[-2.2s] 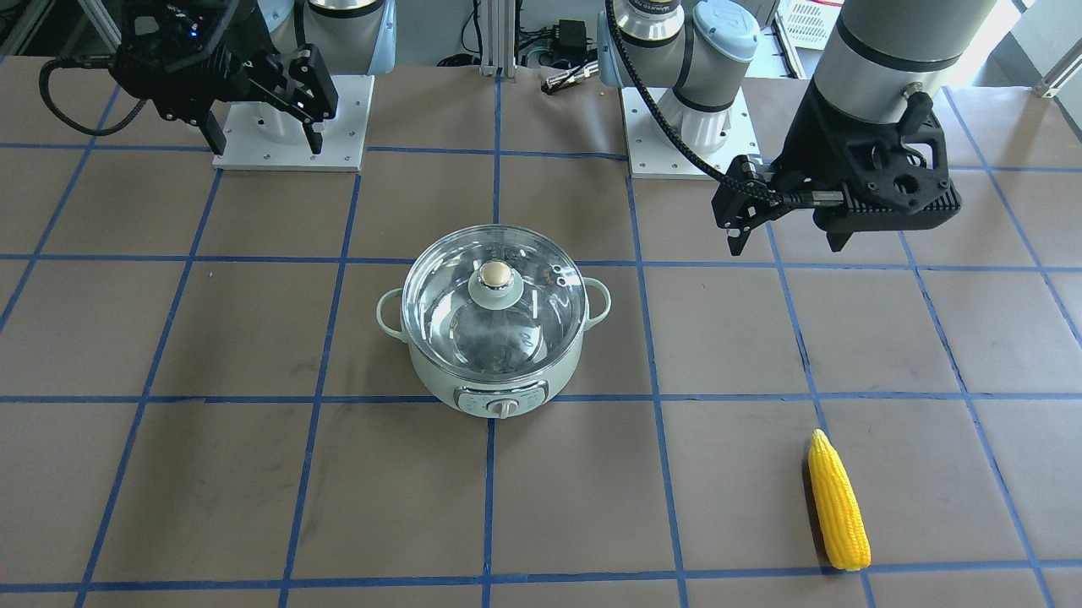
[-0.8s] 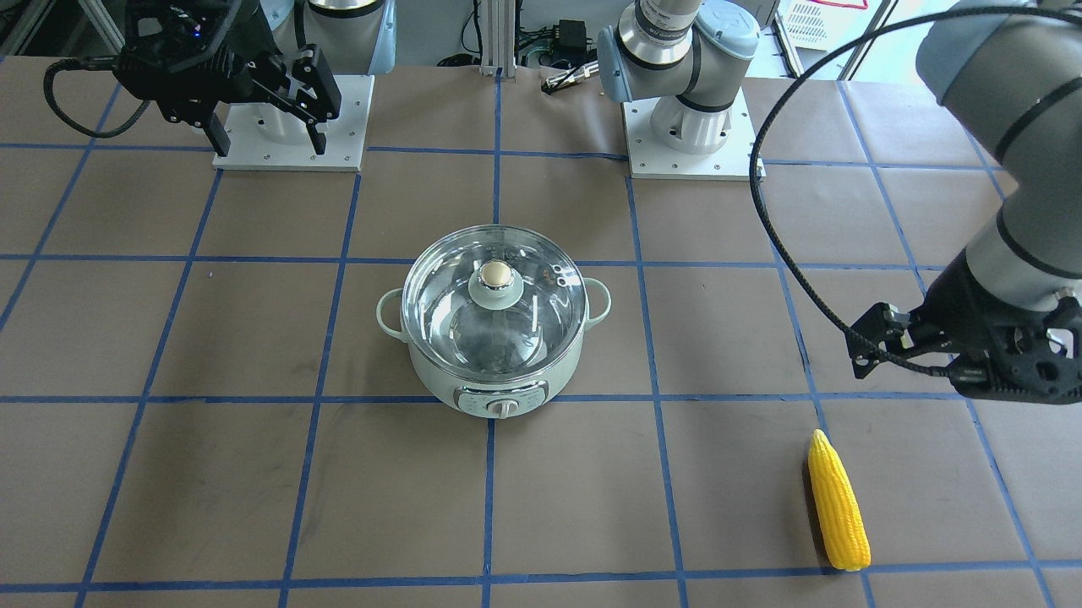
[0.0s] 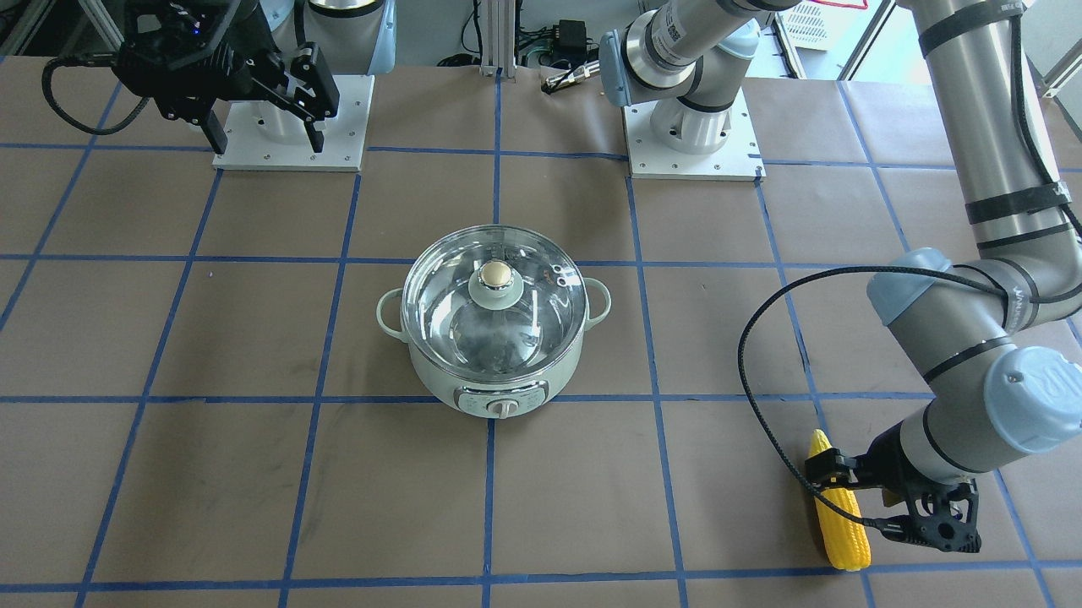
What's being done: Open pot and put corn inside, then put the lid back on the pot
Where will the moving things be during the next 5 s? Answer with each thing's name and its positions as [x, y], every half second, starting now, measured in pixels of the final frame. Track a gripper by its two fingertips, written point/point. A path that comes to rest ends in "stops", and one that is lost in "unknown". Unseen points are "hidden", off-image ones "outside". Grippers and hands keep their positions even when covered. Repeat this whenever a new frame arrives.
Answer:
yellow corn cob: [839, 500] [839, 500] [838, 500] [835, 499] [852, 489] [824, 418] [789, 339] [776, 313] [771, 310] stops
robot's left gripper: [881, 501]/[813, 490] [865, 518]/[800, 499] [862, 521]/[799, 505] [852, 522]/[811, 514] [862, 513]/[831, 509] [872, 431]/[845, 432] [804, 336]/[777, 338] [779, 325]/[752, 326] stops
robot's right gripper: [320, 151]/[229, 150] [321, 153]/[232, 151] [320, 154]/[230, 152] [319, 154]/[229, 152] [321, 153]/[232, 150] [323, 155]/[234, 153] [374, 224]/[290, 215] [462, 287]/[384, 279] [497, 305]/[424, 295] [514, 308]/[445, 297] [518, 304]/[450, 294]

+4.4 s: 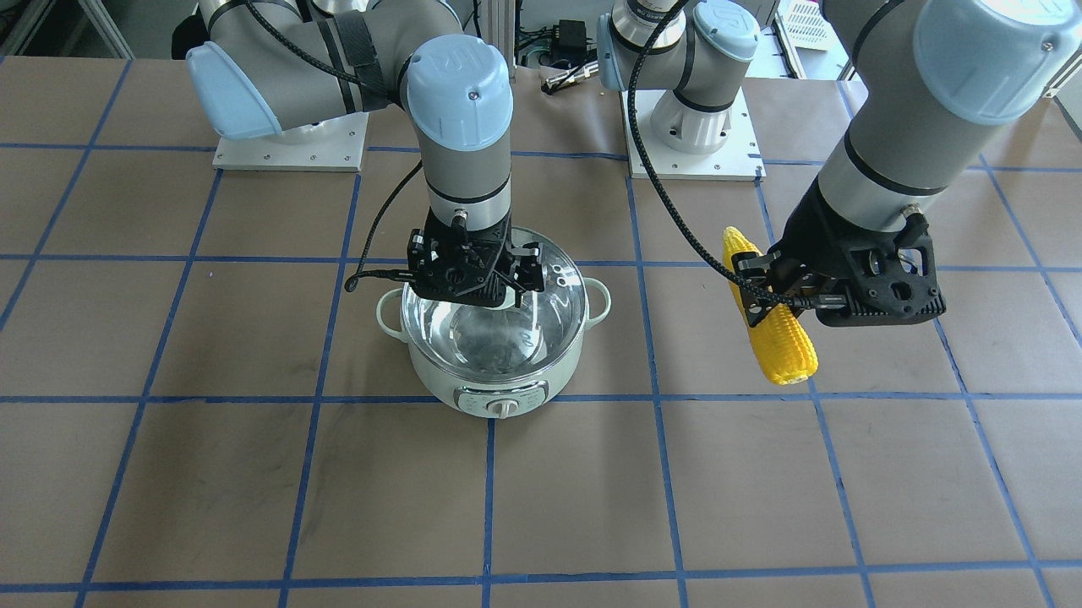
yellow corn cob: [768, 307] [766, 307] [765, 306] [762, 306] [740, 307] [718, 308] [672, 304] [595, 292] [519, 281] [484, 304] [495, 313]
glass pot lid with knob: [494, 299] [494, 299] [494, 299] [492, 298] [476, 293] [459, 288] [419, 271] [349, 238] [279, 206] stops
robot's left gripper: [779, 320]/[752, 321] [778, 319]/[751, 320] [776, 318]/[749, 319] [775, 318]/[748, 319] [774, 319]/[747, 320] [760, 328]/[734, 329] [669, 312]/[643, 312] [584, 286]/[559, 283] [528, 285]/[504, 280] [491, 308]/[469, 304] [519, 297]/[463, 287]
robot's right gripper: [512, 309]/[442, 298] [518, 305]/[450, 294] [520, 302]/[456, 292] [522, 293]/[474, 287] [514, 293]/[478, 289] [499, 285]/[461, 281] [430, 250]/[388, 245] [317, 197]/[271, 192] [302, 185]/[256, 180] stops

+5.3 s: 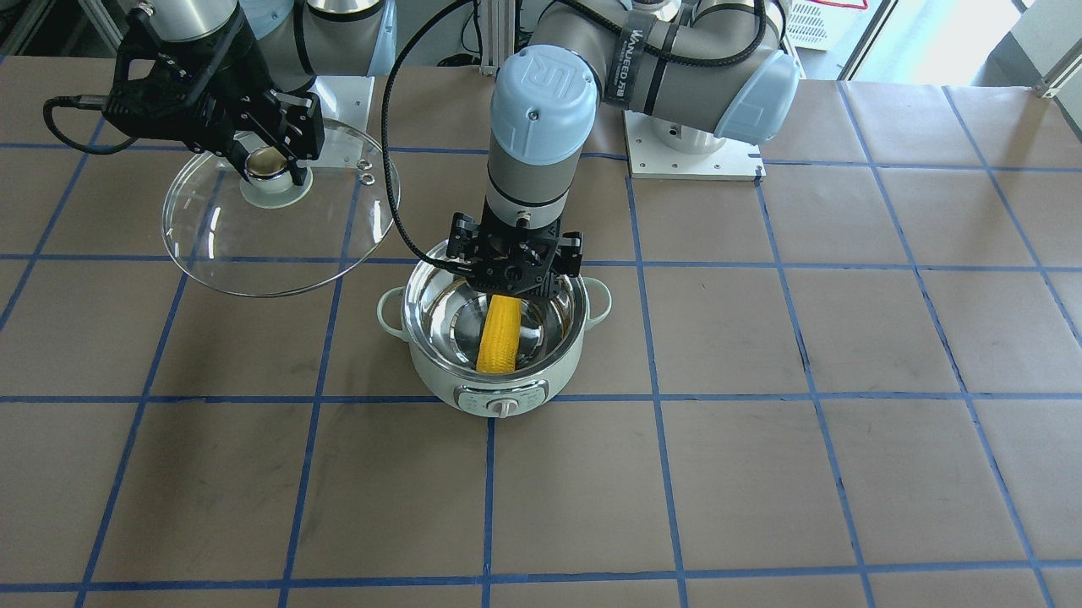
glass pot lid with knob: [281, 206] [344, 232] [408, 258] [460, 281] [490, 298] stops
robot's left gripper: [544, 284]/[475, 273] [665, 306]/[587, 301] [777, 304]/[698, 310] [830, 304]/[754, 313] stops
robot's right gripper: [303, 184]/[257, 179] [304, 187]/[259, 182] [365, 208]/[320, 207] [506, 277]/[466, 274] [522, 292]/[485, 289] [515, 294]/[478, 290] [510, 294]/[473, 289] [513, 294]/[476, 289] [512, 293]/[476, 289] [527, 292]/[461, 283] [512, 288]/[441, 280]

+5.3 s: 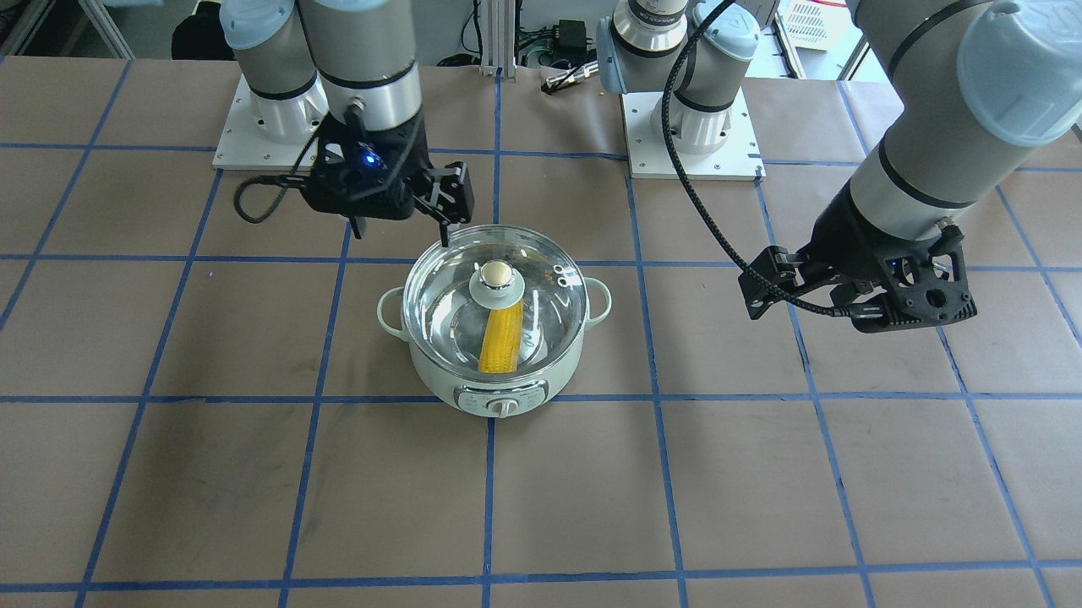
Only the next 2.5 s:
robot's left gripper: [829, 305]/[753, 313] [833, 298]/[755, 306] [837, 286]/[758, 294] [849, 252]/[767, 260] stops
robot's right gripper: [446, 250]/[367, 240] [321, 190]/[233, 178] [310, 180]/[223, 168] stops

